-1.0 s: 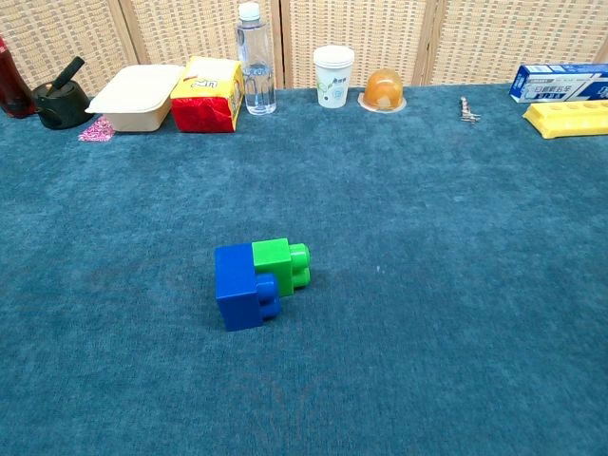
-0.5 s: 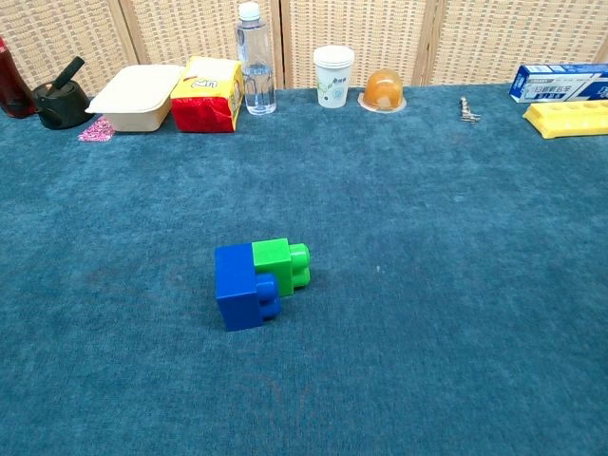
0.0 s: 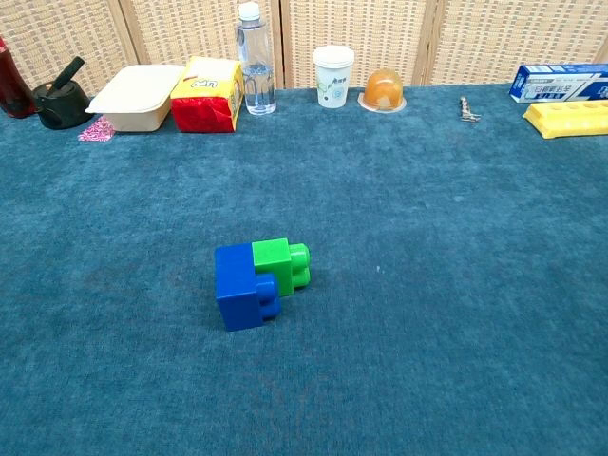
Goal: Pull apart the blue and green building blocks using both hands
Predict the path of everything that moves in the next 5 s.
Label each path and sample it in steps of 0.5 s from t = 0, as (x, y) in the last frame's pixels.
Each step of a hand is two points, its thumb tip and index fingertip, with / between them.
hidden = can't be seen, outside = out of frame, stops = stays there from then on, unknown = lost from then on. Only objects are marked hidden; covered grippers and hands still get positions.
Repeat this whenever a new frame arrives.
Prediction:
blue building block: (244, 287) (244, 287) (244, 287) (244, 287) (245, 289) (254, 281) (288, 244) (341, 166) (403, 126) (454, 123) (484, 136)
green building block: (280, 267) (280, 267) (280, 267) (280, 267) (279, 268) (289, 263) (330, 241) (389, 167) (451, 135) (499, 139) (525, 157)
left robot hand: outside (145, 252)/(172, 153) (213, 283)/(230, 197) (229, 296)/(239, 225) (236, 311)/(241, 248) (247, 302)/(250, 241) (280, 266)/(295, 201) (334, 184)/(343, 117) (404, 130)/(401, 79) (464, 117)/(449, 78) (500, 128)/(480, 93)
right robot hand: outside outside outside outside outside outside outside outside outside (598, 206)/(561, 162) (573, 194)/(558, 148)

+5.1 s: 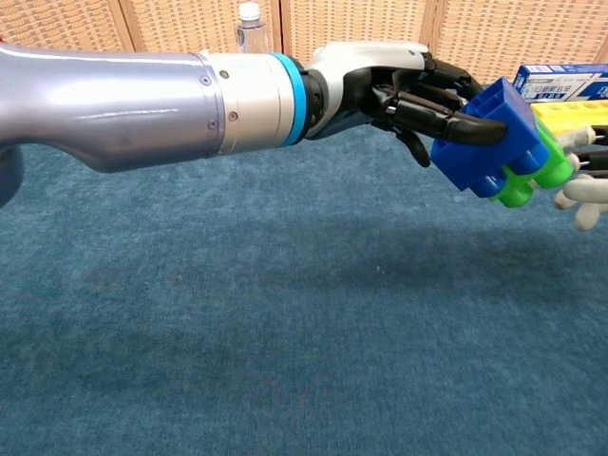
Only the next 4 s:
blue building block: (488, 139) (502, 142) (495, 133) (469, 111) (405, 109) (340, 123) (320, 167) (326, 235) (363, 274)
green building block: (528, 161) (530, 165) (528, 163) (536, 182) (549, 223) (532, 274) stops
left robot hand: (505, 131)/(485, 96) (526, 136)/(502, 99) (517, 128)/(494, 92) (486, 102)/(466, 71) (418, 102)/(409, 67) (348, 124)/(346, 81) (329, 176)/(332, 127) (324, 225)/(324, 184) (306, 192)/(304, 159)
right robot hand: (565, 190)/(557, 143) (541, 187)/(551, 137) (535, 182)/(552, 142) (553, 194)/(564, 156) (572, 238)/(572, 194) (571, 272)/(550, 232) (586, 196)/(581, 182) outside outside

